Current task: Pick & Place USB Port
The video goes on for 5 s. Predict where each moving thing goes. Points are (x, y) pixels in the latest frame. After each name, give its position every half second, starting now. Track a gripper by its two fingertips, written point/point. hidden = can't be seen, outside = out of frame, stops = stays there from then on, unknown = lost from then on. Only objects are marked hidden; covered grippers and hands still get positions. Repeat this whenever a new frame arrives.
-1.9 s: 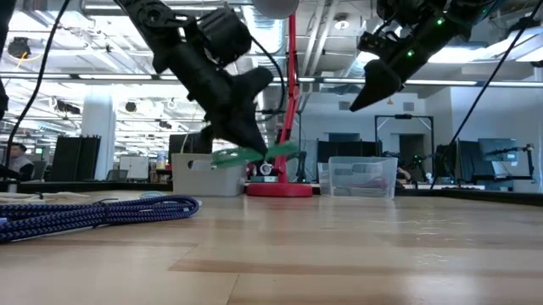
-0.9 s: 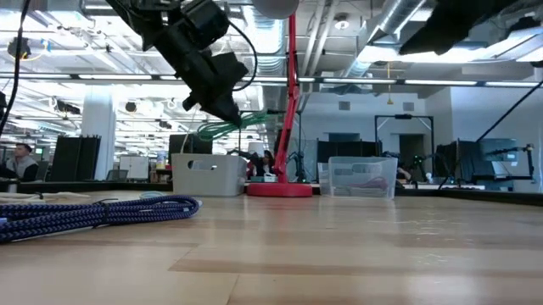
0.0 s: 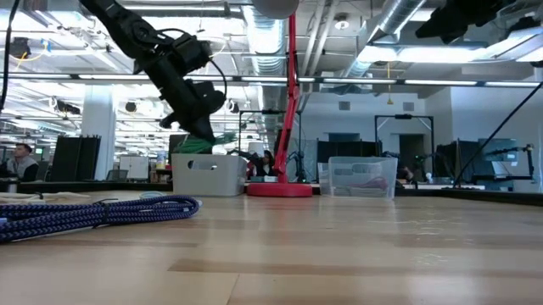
robot's left gripper: (212, 142)/(213, 142) (214, 142)/(216, 141) (219, 140)/(223, 138) (217, 149)/(217, 147) (206, 145)/(206, 144) (178, 116)/(178, 116) (135, 138)/(135, 137) (131, 138)/(131, 138) (127, 102)/(127, 102) (100, 146)/(100, 146) (70, 169)/(70, 168)
robot's right gripper: (421, 32)/(418, 34) (420, 30)/(417, 32) (419, 31)/(416, 33) (418, 30)/(416, 32) (414, 31)/(413, 33) (411, 29)/(411, 31) (410, 31)/(410, 33) stops

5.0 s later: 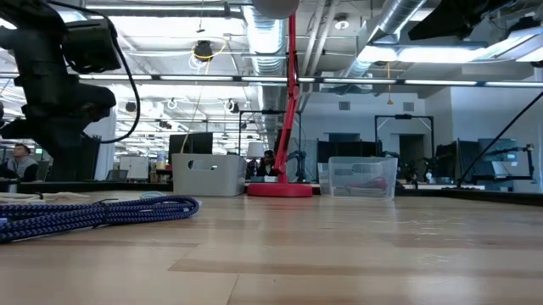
white coiled cable: (41, 198) (41, 198) (41, 198) (41, 198) (42, 195) (87, 178) (149, 136) (190, 119) (201, 136) (202, 157) hidden
robot's left gripper: (70, 169)/(70, 168) (60, 177)/(69, 175) (50, 189)/(59, 188) (56, 195)/(65, 195) (62, 195)/(62, 195) (116, 172)/(117, 172) (173, 105)/(173, 105) (201, 94)/(201, 94) (209, 121)/(209, 121) (217, 148)/(217, 148) (219, 154)/(219, 154)

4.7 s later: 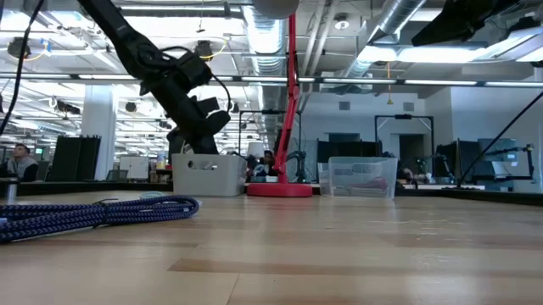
robot's left gripper: (217, 156)/(217, 156) (222, 150)/(224, 150) (233, 131)/(236, 130) (225, 102)/(226, 100) (217, 93)/(215, 90) (210, 91)/(209, 89) (195, 118)/(193, 115) (184, 139)/(176, 134) (175, 170)/(164, 167) (165, 185)/(153, 183) (170, 183)/(159, 182)

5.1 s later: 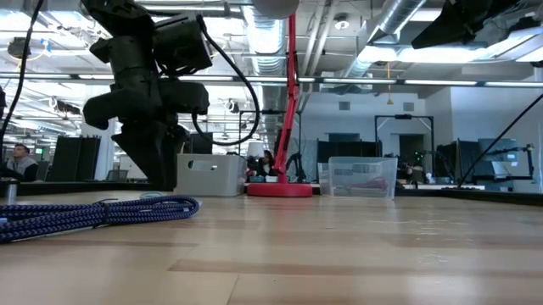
light blue coiled cable: (158, 198) (160, 193) (163, 187) (185, 153) (205, 129) (207, 139) (204, 159) (203, 168) stops
robot's left gripper: (171, 185)/(160, 184) (164, 206)/(155, 206) (162, 203)/(161, 203) (193, 147)/(193, 147) (207, 126)/(207, 126) (211, 124)/(211, 124) (211, 164)/(211, 164) (212, 164)/(214, 164) (216, 161)/(219, 160) (221, 112)/(224, 110) (211, 96)/(211, 89)

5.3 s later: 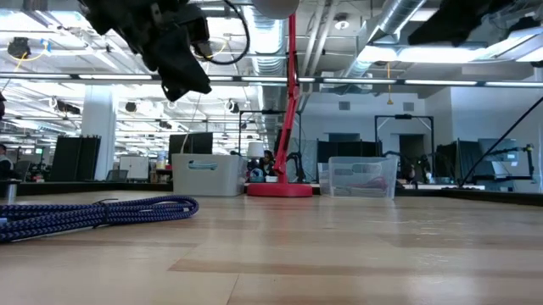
dark blue braided cable: (97, 216) (97, 216) (97, 216) (97, 216) (96, 216) (96, 217) (95, 217) (97, 210) (173, 160) (241, 102) (267, 81)
robot's left gripper: (208, 90)/(207, 83) (206, 86)/(204, 78) (179, 139)/(177, 124) (173, 190)/(174, 176) (170, 196)/(173, 181) (172, 194)/(175, 178) (171, 210)/(175, 197) (174, 205)/(174, 204) (244, 132)/(244, 131) (276, 60)/(276, 59) (282, 42)/(282, 41)
robot's right gripper: (409, 43)/(409, 45) (374, 60)/(374, 61) (367, 54)/(366, 55) (367, 55)/(366, 56) (367, 55)/(366, 56) (367, 55)/(366, 56) (367, 55)/(366, 56) (367, 55)/(366, 56) (367, 55)/(366, 56) (352, 53)/(351, 54) (314, 39)/(314, 43)

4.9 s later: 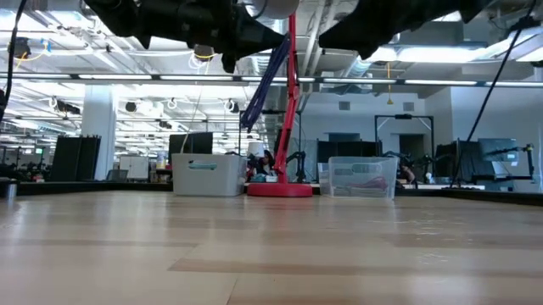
dark blue braided cable: (266, 83) (272, 72) (271, 71) (271, 71) (277, 73) (299, 73) (329, 96) (343, 120) (353, 143) (363, 166) (367, 174)
robot's left gripper: (283, 40)/(283, 39) (282, 30)/(283, 30) (283, 29)/(283, 28) (283, 28)/(283, 28) (283, 29)/(283, 28) (268, 21)/(269, 19) (260, 35)/(261, 34) stops
robot's right gripper: (320, 42)/(319, 45) (289, 45)/(291, 53) (270, 51)/(276, 62) (272, 55)/(274, 59) (277, 60)/(277, 61) (298, 60)/(298, 60) (326, 87)/(326, 87) (350, 112)/(350, 112) (351, 146)/(351, 146) (345, 172)/(345, 172) (342, 172)/(346, 171)

